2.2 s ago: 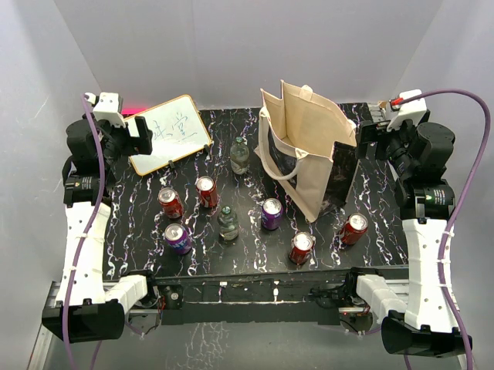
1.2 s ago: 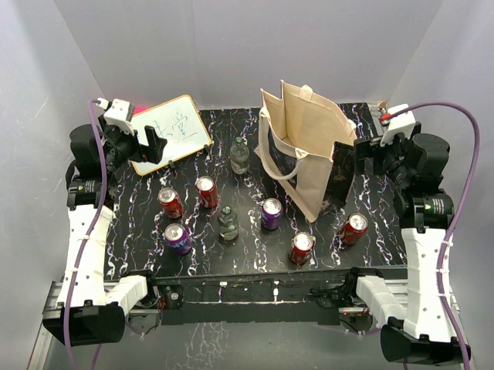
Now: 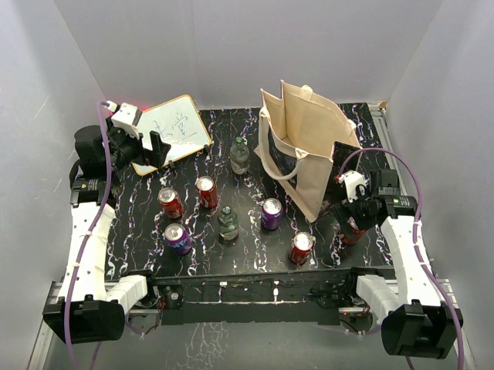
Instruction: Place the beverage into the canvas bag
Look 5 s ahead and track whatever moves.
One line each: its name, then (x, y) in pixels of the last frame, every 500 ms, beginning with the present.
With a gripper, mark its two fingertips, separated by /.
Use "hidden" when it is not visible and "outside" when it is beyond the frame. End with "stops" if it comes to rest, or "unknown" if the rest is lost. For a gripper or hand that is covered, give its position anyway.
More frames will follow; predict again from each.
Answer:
red cola can: (353, 230) (353, 230) (353, 230) (350, 227) (348, 207) (350, 162) (345, 130) (327, 128) (310, 128) (312, 141) (309, 147)
canvas bag: (309, 150) (309, 150) (309, 150) (309, 150) (309, 150) (309, 150) (310, 150) (313, 153) (317, 156) (323, 161) (322, 162)
robot's left gripper: (142, 135)/(170, 145) (145, 136)/(172, 147) (146, 137)/(173, 147) (146, 137)/(173, 147) (172, 138)/(196, 148) (215, 123)/(236, 132) (252, 116)/(268, 120) (273, 131)/(280, 131) (286, 140)/(287, 140) (293, 156)/(294, 155) (288, 163)/(289, 163)
robot's right gripper: (343, 231)/(367, 216) (343, 231)/(364, 218) (344, 229)/(363, 218) (344, 229)/(360, 219) (347, 203)/(366, 192) (354, 164)/(377, 152) (345, 115)/(367, 103) (300, 117)/(317, 104) (309, 121)/(327, 108) (306, 135)/(324, 123) (300, 149)/(316, 138)

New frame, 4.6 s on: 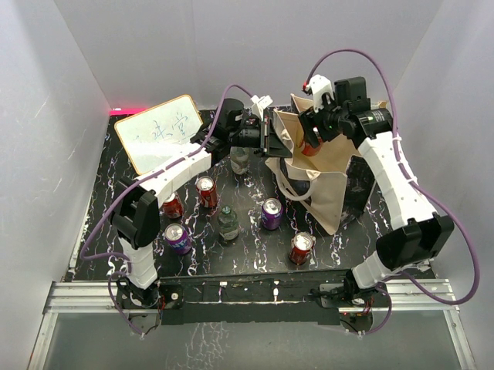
red cola can: (312, 143) (307, 149) (303, 153) (301, 158) stops
robot's left gripper: (293, 156)/(293, 156) (288, 163)/(288, 163) (288, 163)/(288, 163) (285, 168)/(286, 168) (286, 166)/(286, 166) (286, 165)/(286, 165) (287, 160)/(287, 160) (288, 159)/(289, 158) (287, 158)/(295, 157) (261, 140)/(270, 150) (212, 122)/(229, 136)
robot's right gripper: (306, 137)/(323, 125) (299, 148)/(316, 138) (298, 148)/(315, 140) (294, 148)/(311, 141) (294, 155)/(310, 148) (292, 156)/(310, 147) (292, 149)/(313, 138) (299, 131)/(322, 119) (304, 127)/(329, 109) (299, 174)/(311, 148) (300, 231)/(303, 204)

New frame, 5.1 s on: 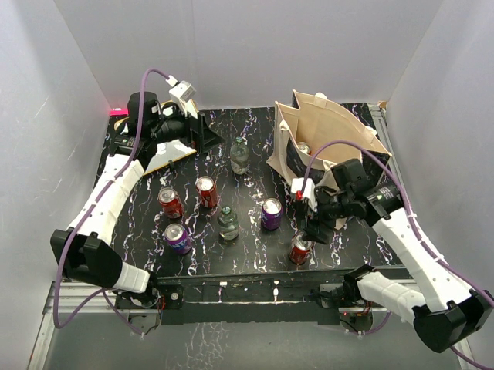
red cola can: (301, 248) (301, 248) (300, 249) (299, 249) (301, 219) (305, 161) (313, 128) (328, 135) (323, 141) (320, 153) (318, 160)
robot's left gripper: (208, 128)/(225, 140) (197, 127)/(215, 139) (195, 127)/(214, 139) (194, 130)/(213, 141) (195, 129)/(213, 138) (198, 128)/(215, 136) (209, 132)/(225, 140) (223, 130)/(240, 138) (248, 128)/(263, 130) (262, 119)/(276, 118) (272, 128)/(289, 126)
robot's right gripper: (301, 238)/(304, 211) (302, 253)/(303, 226) (300, 257)/(299, 233) (300, 256)/(300, 235) (291, 240)/(291, 218) (282, 186)/(290, 160) (317, 126)/(341, 111) (329, 136)/(351, 125) (315, 143)/(334, 130) (313, 157)/(330, 143) (312, 163)/(330, 150)

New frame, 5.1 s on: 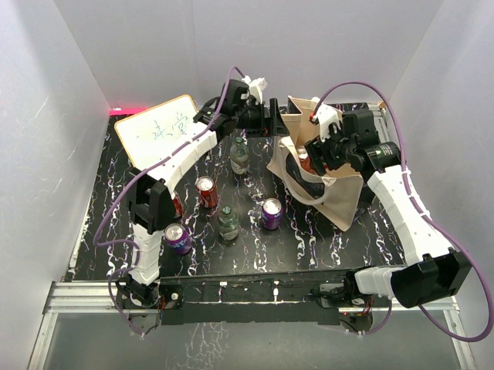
red cola can: (317, 161) hidden hidden hidden hidden (307, 168) (300, 167) stops
robot's left gripper: (272, 135)/(290, 133) (282, 142)/(291, 143) (287, 148)/(288, 148) (284, 154)/(285, 154) stops
robot's right gripper: (311, 164)/(328, 152) (310, 169)/(328, 158) (318, 170)/(336, 161) (316, 189)/(332, 178) (313, 188)/(329, 177) (302, 174)/(317, 166) (293, 168)/(309, 162) (291, 164)/(308, 160) stops

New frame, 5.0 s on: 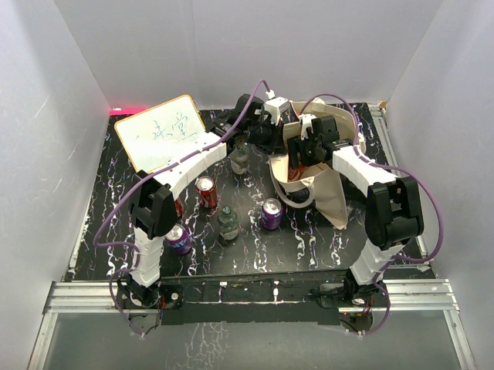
robot's left gripper: (285, 151)/(286, 152) (286, 148)/(287, 149) (286, 148)/(287, 149) (286, 148)/(287, 149) (286, 147)/(288, 148) (286, 146)/(288, 147) (287, 144)/(288, 144) (287, 141)/(289, 142) (286, 138)/(292, 140) (284, 129)/(298, 137) (280, 145)/(291, 151)
robot's right gripper: (289, 165)/(306, 160) (292, 169)/(308, 164) (290, 167)/(306, 163) (290, 167)/(306, 162) (289, 168)/(307, 162) (289, 168)/(308, 163) (293, 160)/(314, 153) (296, 151)/(318, 143) (297, 141)/(319, 133) (299, 131)/(320, 123) (310, 171)/(321, 164)

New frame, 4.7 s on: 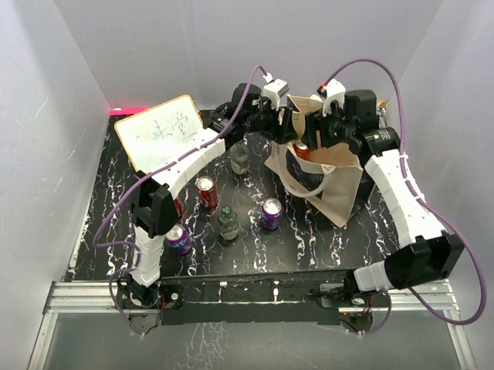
red cola can: hidden (316, 178) (317, 177) (319, 177) (321, 173) stops
robot's left gripper: (284, 130)/(298, 137) (281, 147)/(290, 153) (281, 154)/(288, 159) (278, 164)/(284, 170) (279, 162)/(285, 168) (283, 149)/(290, 154) (283, 148)/(291, 153) (283, 148)/(291, 153) (284, 149)/(292, 153) (283, 149)/(292, 153) (283, 143)/(292, 148)
robot's right gripper: (302, 139)/(320, 131) (309, 177)/(320, 170) (311, 191)/(321, 185) (310, 186)/(322, 179) (306, 167)/(321, 156) (308, 146)/(324, 134) (307, 148)/(324, 133) (314, 171)/(328, 156) (311, 177)/(324, 162) (314, 174)/(321, 165) (314, 166)/(315, 165)

